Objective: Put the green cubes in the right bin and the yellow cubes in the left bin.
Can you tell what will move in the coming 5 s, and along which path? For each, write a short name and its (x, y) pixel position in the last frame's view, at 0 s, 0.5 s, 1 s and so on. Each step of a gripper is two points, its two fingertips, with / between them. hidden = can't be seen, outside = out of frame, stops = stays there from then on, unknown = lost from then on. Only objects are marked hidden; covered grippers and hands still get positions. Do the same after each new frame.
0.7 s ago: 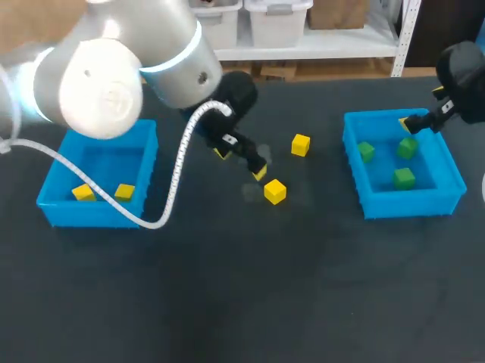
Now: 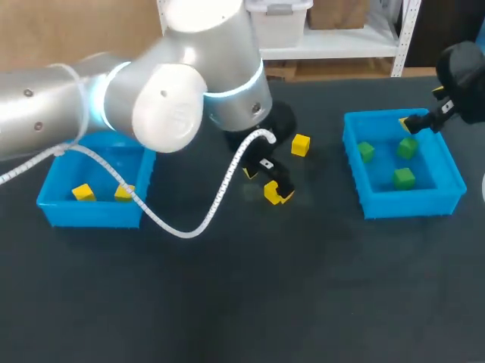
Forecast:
yellow cube: (275, 192) (252, 175) (230, 159) (207, 142) (174, 164) (140, 185) (114, 203) stops
robot's left gripper: (252, 176)/(282, 198) (257, 182)/(284, 202) (262, 177)/(273, 184) (201, 142)/(215, 145) (117, 160)/(134, 160) (89, 184)/(126, 183) (145, 134)/(189, 141) (217, 125)/(252, 138) (260, 121)/(290, 136) (272, 126)/(303, 139) (281, 132)/(313, 147)

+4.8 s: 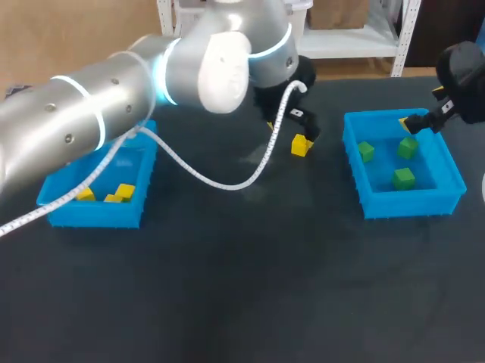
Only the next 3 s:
yellow cube: (301, 145) (301, 145) (301, 145) (295, 134) (263, 108) (192, 101) (135, 133)
robot's left gripper: (276, 129)/(309, 144) (280, 134)/(313, 149) (285, 135)/(313, 149) (295, 137)/(306, 142) (262, 98)/(274, 103) (183, 86)/(197, 91) (113, 135)/(129, 137)

